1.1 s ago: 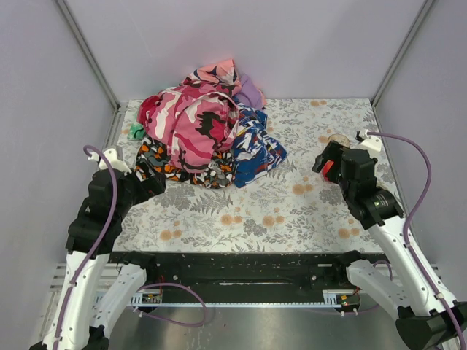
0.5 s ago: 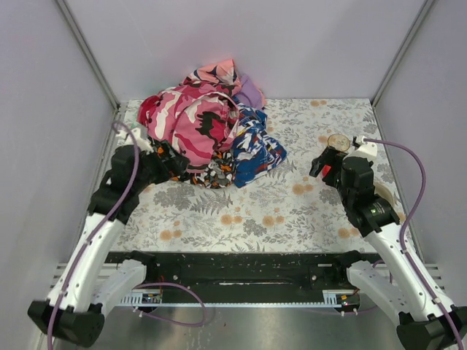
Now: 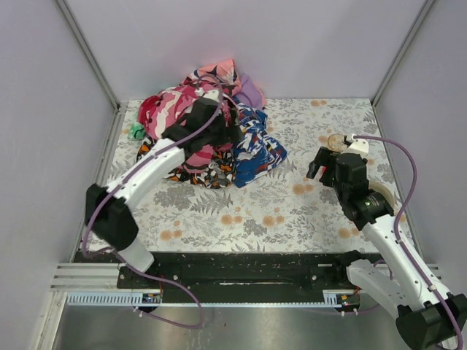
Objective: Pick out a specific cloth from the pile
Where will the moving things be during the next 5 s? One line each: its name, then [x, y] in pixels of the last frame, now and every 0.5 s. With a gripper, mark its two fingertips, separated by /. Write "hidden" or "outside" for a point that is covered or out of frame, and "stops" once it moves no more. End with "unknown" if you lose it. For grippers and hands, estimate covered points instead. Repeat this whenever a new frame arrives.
purple cloth: [235, 125] [234, 127] [234, 129] [232, 130] [228, 132] [226, 133] [226, 132] [235, 120] [282, 65] [282, 94] [252, 142]
blue patterned cloth: [255, 147] [242, 138] [227, 129] [209, 126] [187, 133] [177, 136] [183, 133] [198, 125] [222, 118] stops
pink camouflage cloth: [190, 124] [185, 124] [180, 125] [175, 124] [174, 121] [174, 119] [173, 118] [171, 118] [173, 124] [177, 125] [180, 120]
green cloth: [136, 131] [171, 129] [211, 127] [228, 126] [207, 128] [198, 128] [203, 129] [216, 129] [237, 126] stops
orange and black camouflage cloth: [185, 163] [181, 164] [176, 164] [167, 165] [159, 168] [155, 169] [156, 167] [161, 164] [183, 161] [183, 163] [177, 161]
left gripper: [239, 139]/[235, 112] [228, 129]/[225, 109] [207, 120]/[205, 108] [180, 116]/[178, 109] [150, 122]/[148, 115] [136, 124]/[135, 117] [145, 119]/[143, 112] [168, 108]/[166, 101] [203, 102]/[201, 93] [209, 100]/[197, 75] [186, 129]/[163, 99]
right gripper: [309, 177]/[324, 183] [299, 166]/[314, 171] [288, 153]/[303, 156] [273, 134]/[287, 137] [255, 116]/[267, 120] [245, 108]/[256, 114] [243, 104]/[251, 109] [249, 83]/[253, 88] [289, 25]/[293, 31] [309, 32]/[313, 38] [271, 85]/[274, 89]

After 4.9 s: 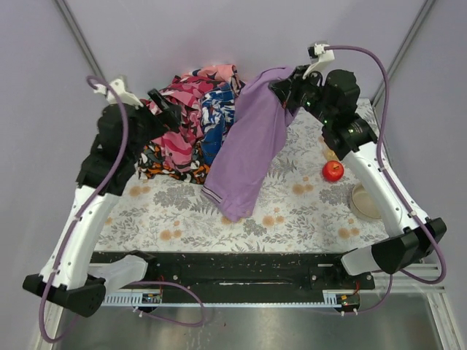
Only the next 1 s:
purple cloth: [250, 144] [254, 158] [257, 177]
left gripper: [179, 121]/[153, 91] [188, 145]/[169, 117] [191, 162]/[176, 138]
right gripper: [270, 85]/[274, 90] [271, 132]/[275, 137] [271, 187]/[275, 192]

